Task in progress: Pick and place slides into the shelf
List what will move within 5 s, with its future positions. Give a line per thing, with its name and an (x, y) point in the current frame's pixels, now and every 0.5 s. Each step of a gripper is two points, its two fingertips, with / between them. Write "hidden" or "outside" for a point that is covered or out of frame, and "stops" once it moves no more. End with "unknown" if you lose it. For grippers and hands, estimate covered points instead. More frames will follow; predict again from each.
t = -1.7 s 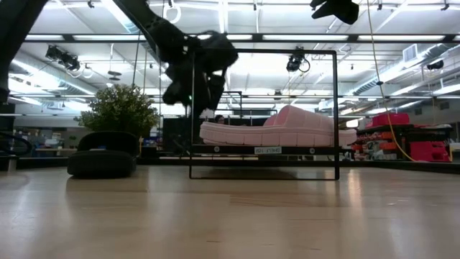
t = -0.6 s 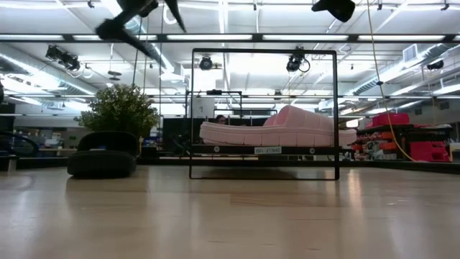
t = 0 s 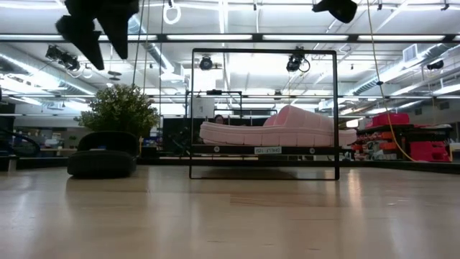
black slide sandal: (104, 155) (104, 155) (104, 155) (104, 155) (104, 155) (104, 155) (104, 155) (104, 155) (109, 152) (114, 150) (130, 136)
robot's left gripper: (101, 70)/(125, 60) (84, 107)/(83, 112) (87, 112)/(82, 109) (104, 104)/(105, 92) (113, 118)/(111, 105) (114, 135)/(110, 120) (114, 134)/(113, 119) (111, 145)/(115, 129) (108, 160)/(116, 138) (112, 149)/(117, 138) (129, 120)/(131, 115)
robot's right gripper: outside/(314, 11) outside/(315, 13) (305, 3)/(306, 17) outside/(302, 9) outside outside outside stops

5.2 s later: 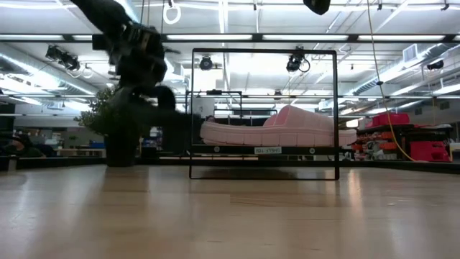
black slide sandal: (153, 114) (155, 89) (190, 78) (209, 89) (228, 100) (243, 111) (245, 119) (243, 123) (242, 125) (241, 126) (238, 131)
robot's left gripper: (149, 97)/(151, 91) (153, 73)/(155, 67) (183, 66)/(186, 61) (205, 52)/(209, 48) (227, 73)/(232, 68) (238, 102)/(243, 97) (240, 109)/(245, 104) (235, 118)/(241, 113) (236, 118)/(242, 112) (235, 119)/(241, 113) (228, 124)/(242, 112)

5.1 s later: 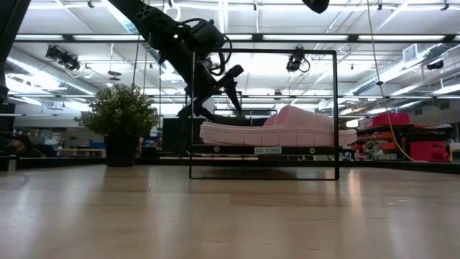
robot's left gripper: (225, 126)/(242, 113) (223, 128)/(241, 114) (225, 127)/(244, 110) (223, 132)/(244, 115) (230, 133)/(250, 114) (226, 135)/(246, 117) (220, 136)/(239, 121) (210, 126)/(229, 112) (205, 82)/(222, 65) (208, 57)/(218, 29) (181, 11)/outside
robot's right gripper: outside outside outside outside outside outside outside outside outside/(294, 4) (324, 8)/(323, 20) (349, 34)/(350, 46)

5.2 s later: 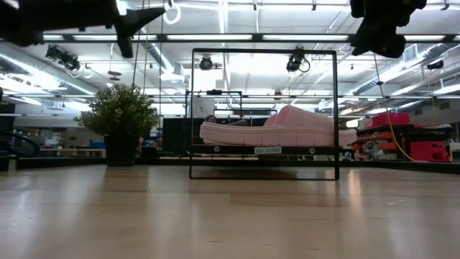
robot's left gripper: (167, 9)/outside (134, 4)/(134, 4) outside (114, 10)/(114, 10) (122, 48)/(122, 48) (124, 70)/(124, 70) (124, 72)/(124, 70) (125, 69)/(124, 66) stops
robot's right gripper: (352, 45)/(353, 54) (352, 53)/(352, 54) (352, 53)/(352, 54) (352, 53)/(352, 53) (352, 53)/(352, 53) (361, 40)/(361, 40) (390, 44)/(390, 44) (377, 52)/(377, 52) (359, 54)/(359, 54) (366, 56)/(366, 56) (365, 65)/(365, 65)

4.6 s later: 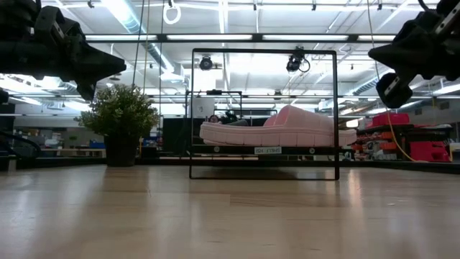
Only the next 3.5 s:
robot's right gripper: (370, 53)/(370, 53) (363, 71)/(363, 71) stops

